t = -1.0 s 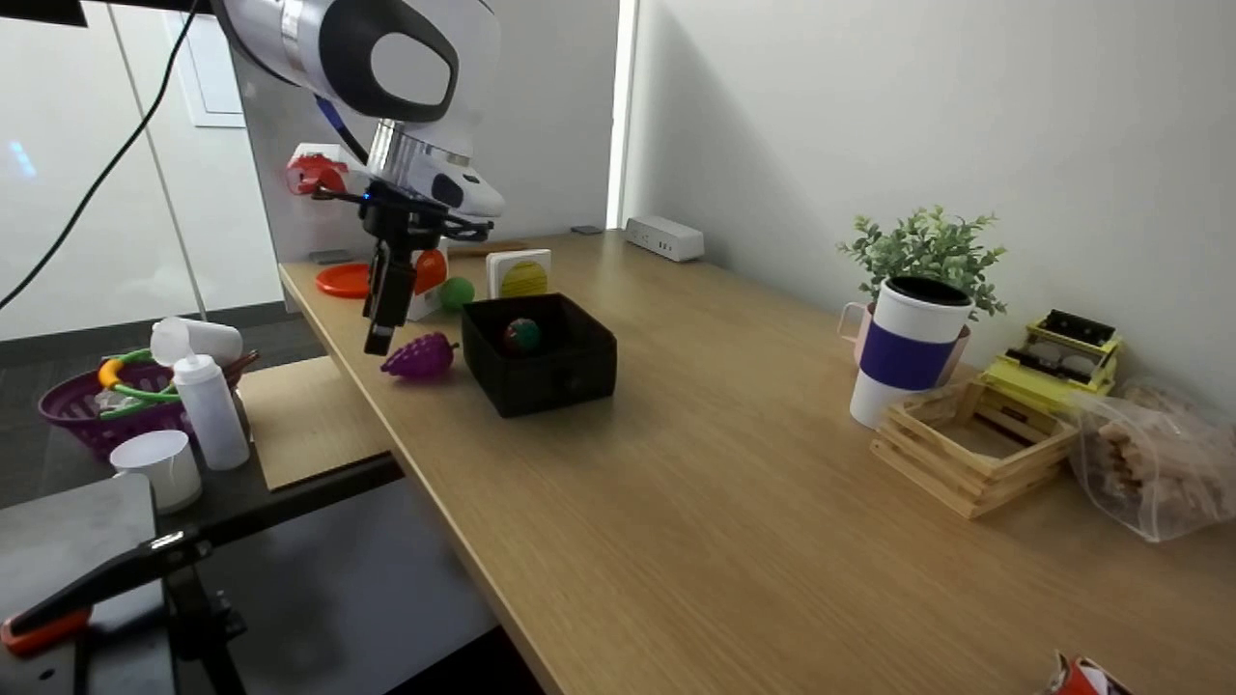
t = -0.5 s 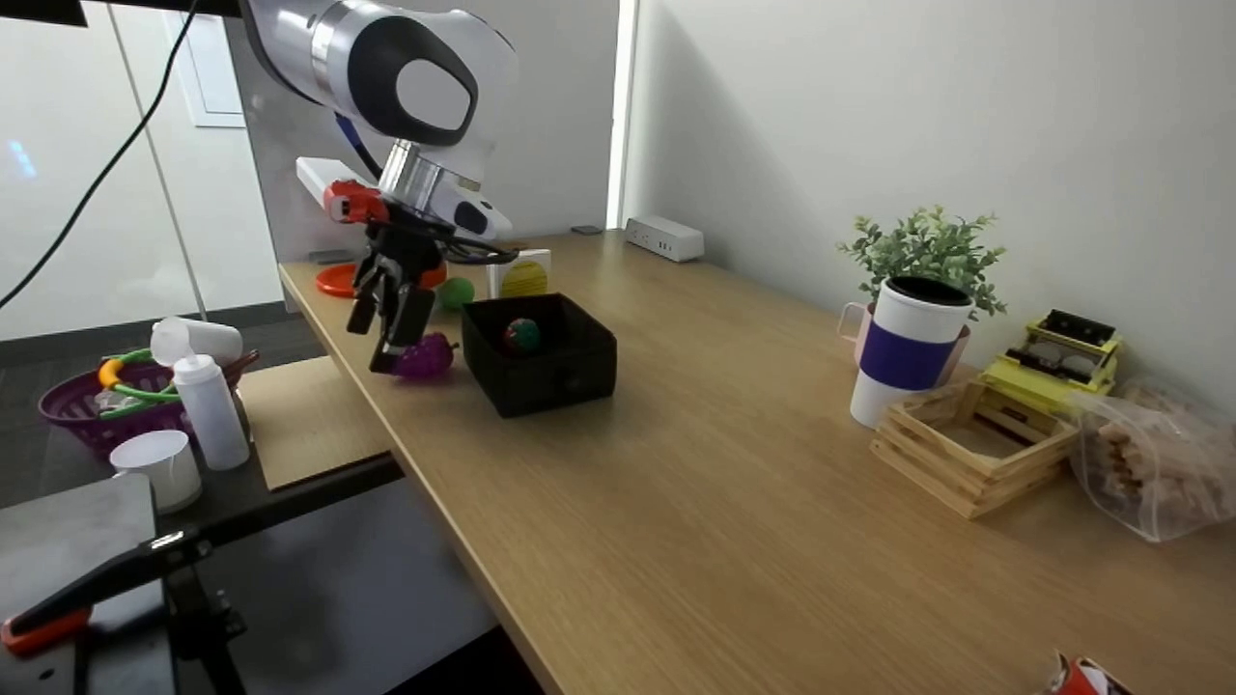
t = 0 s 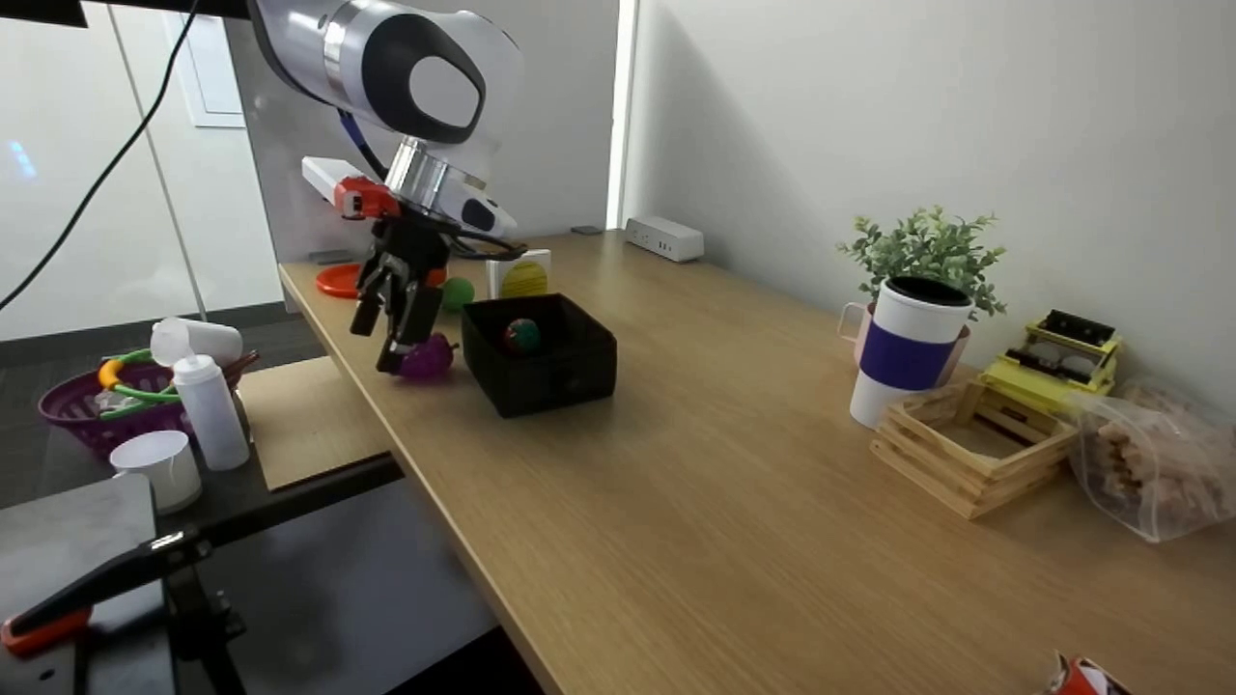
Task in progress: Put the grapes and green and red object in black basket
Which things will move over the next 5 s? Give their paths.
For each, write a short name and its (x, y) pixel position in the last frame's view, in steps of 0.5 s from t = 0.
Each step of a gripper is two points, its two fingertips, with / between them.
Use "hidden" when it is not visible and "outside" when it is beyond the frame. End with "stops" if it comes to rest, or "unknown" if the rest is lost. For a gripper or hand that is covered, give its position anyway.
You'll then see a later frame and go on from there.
purple toy grapes: (421, 357) (421, 357) (421, 357) (421, 357) (421, 357) (421, 357) (421, 352) (422, 321) (434, 280) (474, 255) (525, 265)
gripper: (389, 368)/(362, 334) (397, 372)/(371, 339) (421, 367)/(395, 333) (418, 371)/(393, 337) (408, 380)/(389, 350) (400, 378)/(393, 365) (399, 375)/(392, 363) (397, 343)/(391, 334) (409, 302)/(402, 295) (454, 277)/(447, 270) (519, 269)/(512, 261)

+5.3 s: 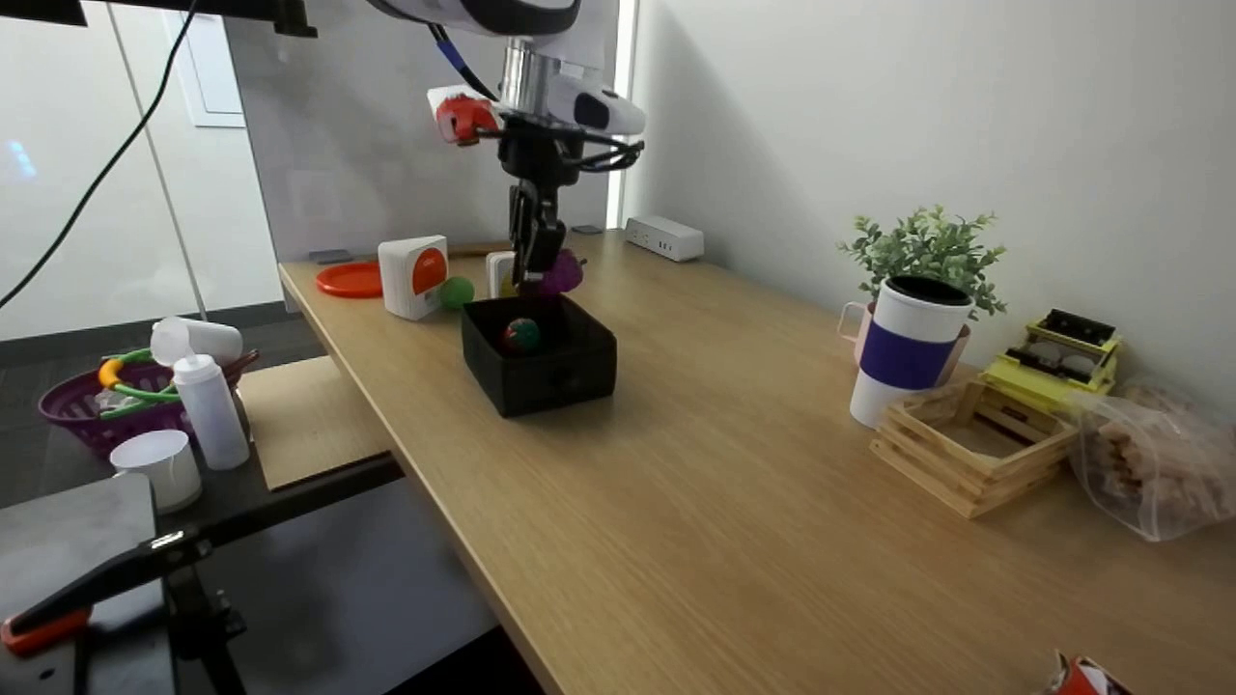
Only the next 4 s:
purple toy grapes: (552, 272) (539, 337) (537, 347) stops
gripper: (529, 297)/(523, 285) (514, 361)/(509, 347) (517, 365)/(511, 348) (492, 320)/(475, 292) (416, 251)/(410, 236) stops

